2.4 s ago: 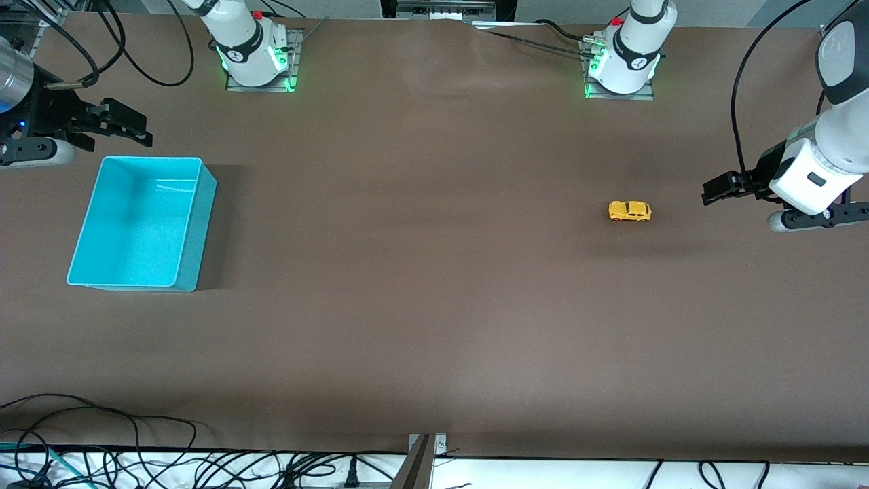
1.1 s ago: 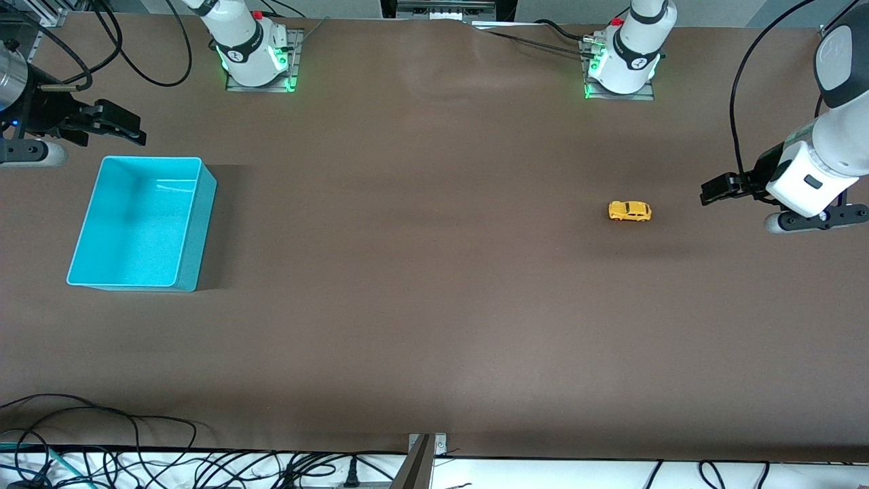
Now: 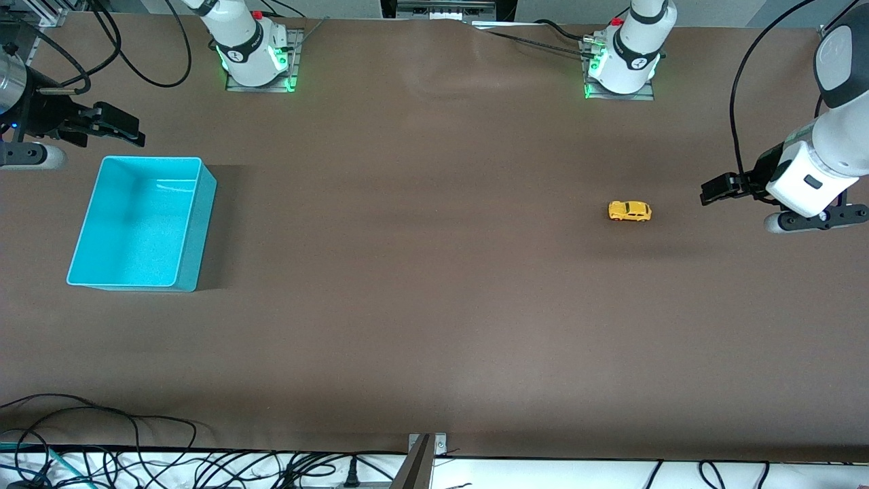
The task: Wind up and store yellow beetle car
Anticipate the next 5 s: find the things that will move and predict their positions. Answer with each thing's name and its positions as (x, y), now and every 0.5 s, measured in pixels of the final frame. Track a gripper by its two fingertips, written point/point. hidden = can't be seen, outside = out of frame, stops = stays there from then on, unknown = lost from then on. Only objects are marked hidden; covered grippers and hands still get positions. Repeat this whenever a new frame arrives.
robot's left gripper: (704, 200)/(752, 195) (703, 200)/(751, 195) (702, 202)/(749, 197) (702, 202)/(749, 197) (706, 206)/(751, 196) (700, 219)/(729, 187) (672, 237)/(679, 199) (651, 233)/(652, 197) (633, 230)/(632, 196) stops

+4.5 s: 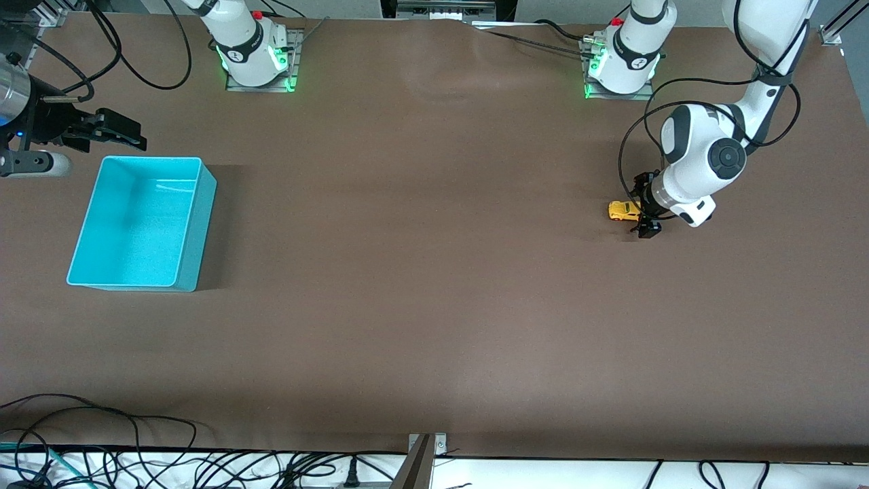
yellow beetle toy car: (629, 211) (629, 211) (618, 212) (605, 213) (594, 216) (589, 221) (590, 226) (610, 230) (634, 233) (651, 236) (656, 237)
robot's left gripper: (633, 231)/(630, 198) (631, 228)/(628, 199) (629, 223)/(628, 208) (607, 222)/(605, 206) (593, 225)/(591, 209) (586, 233)/(584, 217) (586, 235)/(584, 219) (609, 238)/(607, 222) (631, 242)/(630, 226) (655, 245)/(653, 229) (656, 246)/(653, 229)

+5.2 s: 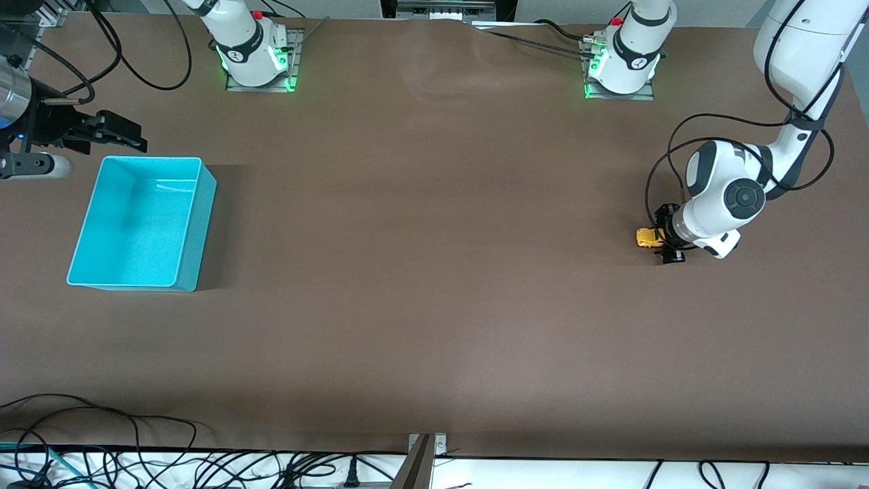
yellow beetle toy car: (657, 238) (645, 238) (546, 241) (386, 251) (251, 262) (231, 265) stops
robot's left gripper: (657, 253)/(653, 231) (658, 262)/(652, 229) (657, 264)/(652, 231) (661, 271)/(669, 239) (682, 272)/(707, 243) (702, 265)/(737, 240) (725, 258)/(767, 238) (750, 242)/(802, 235) (760, 230)/(809, 230) stops
robot's right gripper: (91, 149)/(143, 147) (91, 149)/(143, 147) (91, 149)/(143, 147) (91, 150)/(143, 148) (92, 152)/(144, 150) (95, 157)/(146, 154) (117, 198)/(164, 196) (150, 246)/(193, 233) (165, 276)/(198, 247) (195, 275)/(217, 241) (214, 267)/(228, 233)

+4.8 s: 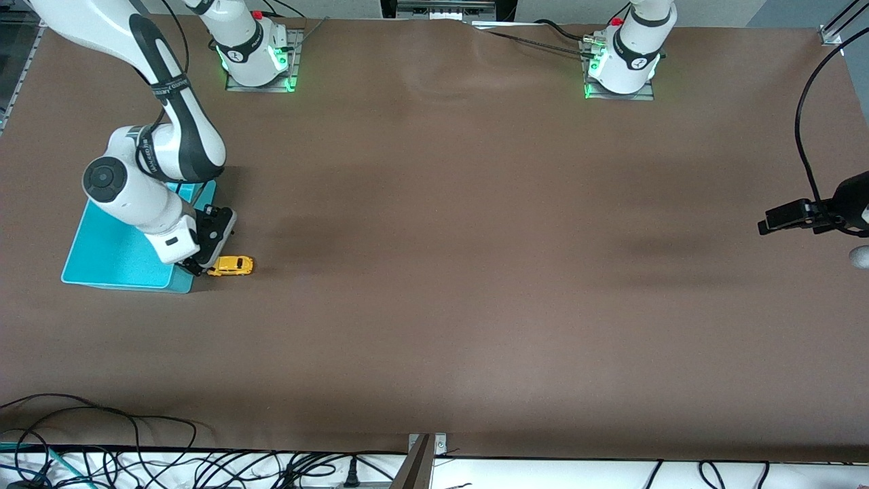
yellow beetle toy car: (231, 265) (231, 265) (231, 265) (232, 264) (230, 253) (221, 226) (188, 215) (156, 203) (130, 194) (143, 194) (145, 194)
robot's right gripper: (210, 268)/(227, 234) (216, 273)/(228, 239) (221, 277)/(231, 244) (224, 276)/(232, 248) (226, 263)/(230, 247) (218, 228)/(220, 210) (177, 214)/(176, 195) (137, 206)/(132, 189) (130, 203)/(123, 189) (145, 203)/(139, 189) (146, 203)/(140, 189)

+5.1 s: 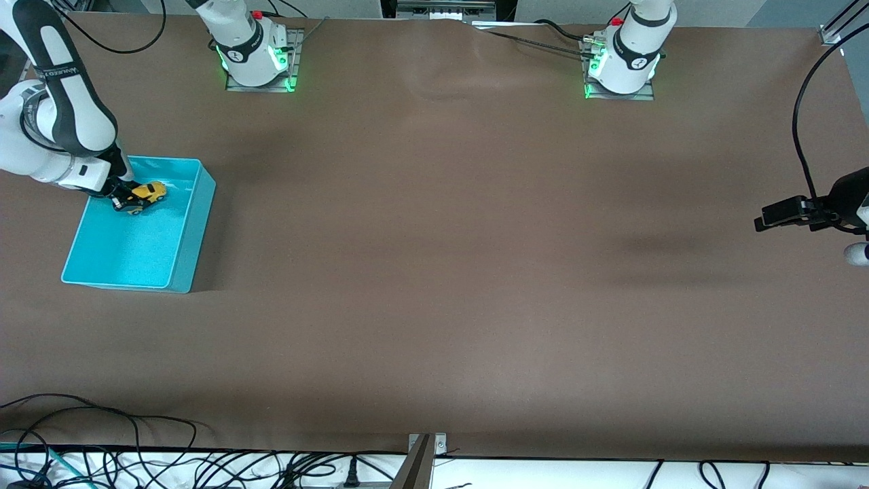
robot's right gripper: (146, 203)/(140, 189) (146, 205)/(138, 186) (143, 213)/(131, 185) (128, 219)/(117, 186) (117, 218)/(117, 179) (110, 211)/(134, 172) (113, 201)/(160, 176) (112, 183)/(162, 172) (112, 170)/(163, 162) (96, 171)/(149, 163) (88, 172)/(141, 166)

